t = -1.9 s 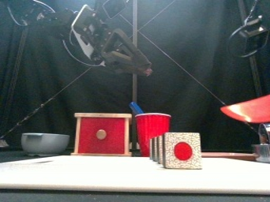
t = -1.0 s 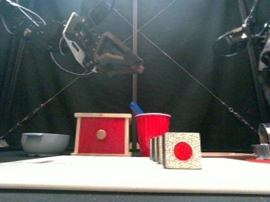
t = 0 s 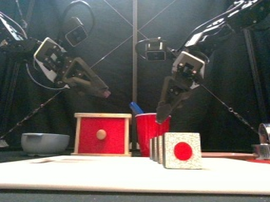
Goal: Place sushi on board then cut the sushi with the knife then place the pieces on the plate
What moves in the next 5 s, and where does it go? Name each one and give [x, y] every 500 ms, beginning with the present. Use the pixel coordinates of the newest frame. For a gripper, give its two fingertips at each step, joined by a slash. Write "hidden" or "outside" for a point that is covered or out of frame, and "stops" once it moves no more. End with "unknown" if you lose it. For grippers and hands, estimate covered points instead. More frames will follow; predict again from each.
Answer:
sushi piece with green dot: [162, 149] [162, 149] [173, 134] [185, 119] [195, 145] [196, 148] stops
sushi piece with red dot: [166, 149] [166, 149] [166, 149] [166, 149] [166, 149] [166, 149] [166, 149] [166, 149] [173, 140] [185, 120] [207, 131]
left gripper: [109, 94]/[107, 97] [105, 98]/[103, 101] [104, 99]/[102, 102] [104, 100]/[101, 103] stops
right gripper: [159, 121]/[158, 122] [154, 135]/[154, 135] [169, 127]/[169, 127] [184, 120]/[184, 119] [194, 145]/[194, 144] [186, 137]/[184, 137] [173, 127]/[170, 127] [169, 141]/[167, 140] [174, 139]/[173, 137] [185, 121]/[184, 120] [207, 132]/[205, 131]

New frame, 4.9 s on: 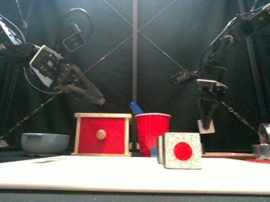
sushi piece with red dot: [206, 127] [212, 149] stops
sushi piece with green dot: [173, 150] [173, 150] [173, 150] [173, 150] [174, 149] [176, 149] [205, 118] [218, 139] [221, 146] [220, 149] [220, 149]
right gripper: [206, 127]/[205, 126] [210, 150]/[207, 148] [192, 124]/[189, 123] [173, 126]/[171, 125] [176, 138]/[173, 137] [178, 150]/[175, 148] [200, 125]/[199, 124] [218, 138]/[216, 137] [207, 126]/[205, 125] [190, 104]/[187, 102] [178, 127]/[173, 125]

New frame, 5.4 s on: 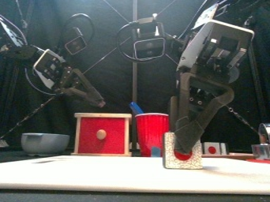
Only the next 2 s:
sushi piece with red dot: [182, 151] [205, 126] [230, 133] [235, 146] [239, 149]
left gripper: [104, 103]/[101, 106] [104, 103]/[101, 106] [104, 104]/[101, 106] [104, 101]/[102, 104] [105, 98]/[102, 101]
right gripper: [183, 153]/[178, 148] [205, 126]/[202, 124] [230, 134]/[228, 133] [230, 139]/[227, 137] [228, 130]/[223, 129]

